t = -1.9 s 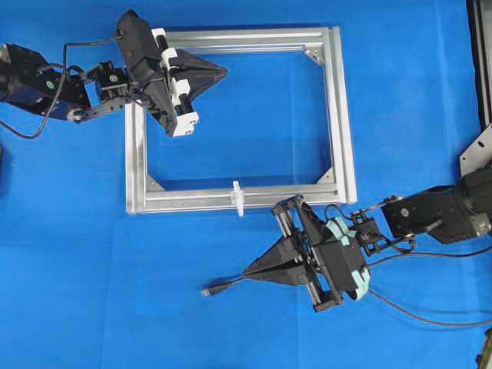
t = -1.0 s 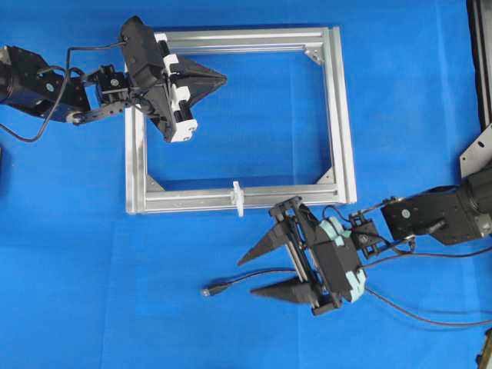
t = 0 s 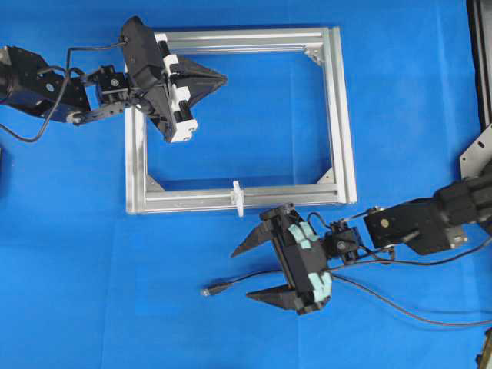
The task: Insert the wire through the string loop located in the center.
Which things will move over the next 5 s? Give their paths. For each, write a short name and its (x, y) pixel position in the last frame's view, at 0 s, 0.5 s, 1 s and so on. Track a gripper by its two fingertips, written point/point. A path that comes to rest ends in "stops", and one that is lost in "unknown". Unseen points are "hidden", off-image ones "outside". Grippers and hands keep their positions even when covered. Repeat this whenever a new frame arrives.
black wire with USB plug: (344, 280) (344, 280) (344, 279) (344, 274) (343, 272) (343, 271) (344, 271) (344, 271) (344, 271) (354, 266) (379, 253)
robot's right gripper: (248, 304)/(233, 254) (245, 299)/(233, 254) (239, 281)/(237, 272) (238, 275)/(238, 274) (240, 275)/(240, 274) (242, 279)/(241, 278) (242, 280)/(241, 278) (242, 279)/(241, 278) (242, 280)/(241, 279) (255, 275)/(254, 274) (303, 259)/(302, 257)

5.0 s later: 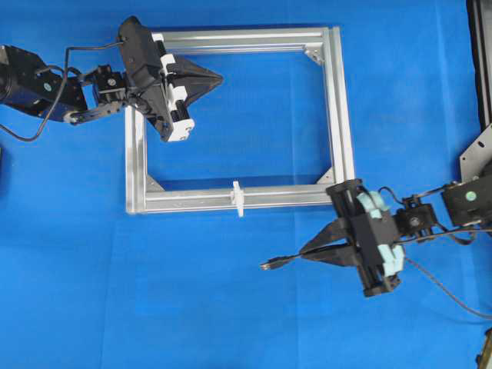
black wire with USB plug: (380, 252) (384, 249) (381, 213) (380, 207) (380, 206) (380, 206) (380, 206) (380, 206) (380, 206) (369, 209) (354, 216)
robot's right gripper: (304, 258)/(304, 257) (309, 256)/(309, 255) (297, 206)/(297, 205) (295, 192)/(295, 190) (295, 192)/(295, 190) (295, 192)/(295, 190) (295, 192)/(295, 190) (295, 192)/(295, 190) (295, 192)/(295, 190) (280, 193)/(280, 192) (251, 195)/(251, 193)

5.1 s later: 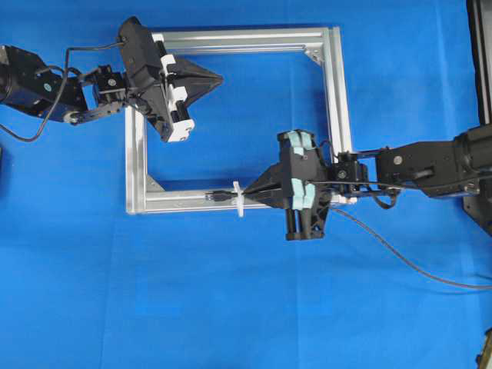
robot's left gripper: (221, 79)/(222, 82) (221, 79)/(222, 83) (223, 119)/(224, 122) (222, 187)/(222, 190) (220, 198)/(220, 205) (223, 177)/(218, 229) (221, 183)/(217, 232) (221, 183)/(217, 232) (221, 182)/(217, 231) (221, 194)/(220, 214) (220, 198)/(220, 206)

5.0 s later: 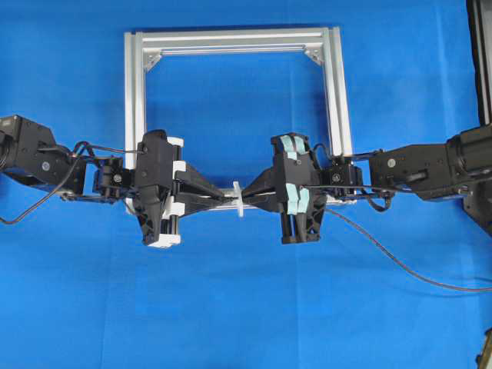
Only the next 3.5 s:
black wire with USB plug: (347, 221) (347, 222) (347, 222) (329, 230) (304, 239) (293, 241) stops
robot's left gripper: (220, 198)/(220, 206) (220, 199)/(219, 206) (220, 199)/(219, 207) (192, 195)/(191, 202) (138, 186)/(137, 194) (118, 185)/(117, 193) (119, 167)/(114, 212) (119, 165)/(114, 215)
robot's right gripper: (240, 199)/(240, 197) (240, 212)/(240, 182) (242, 224)/(242, 172) (242, 224)/(242, 172) (243, 224)/(243, 172) (245, 224)/(244, 172) stops

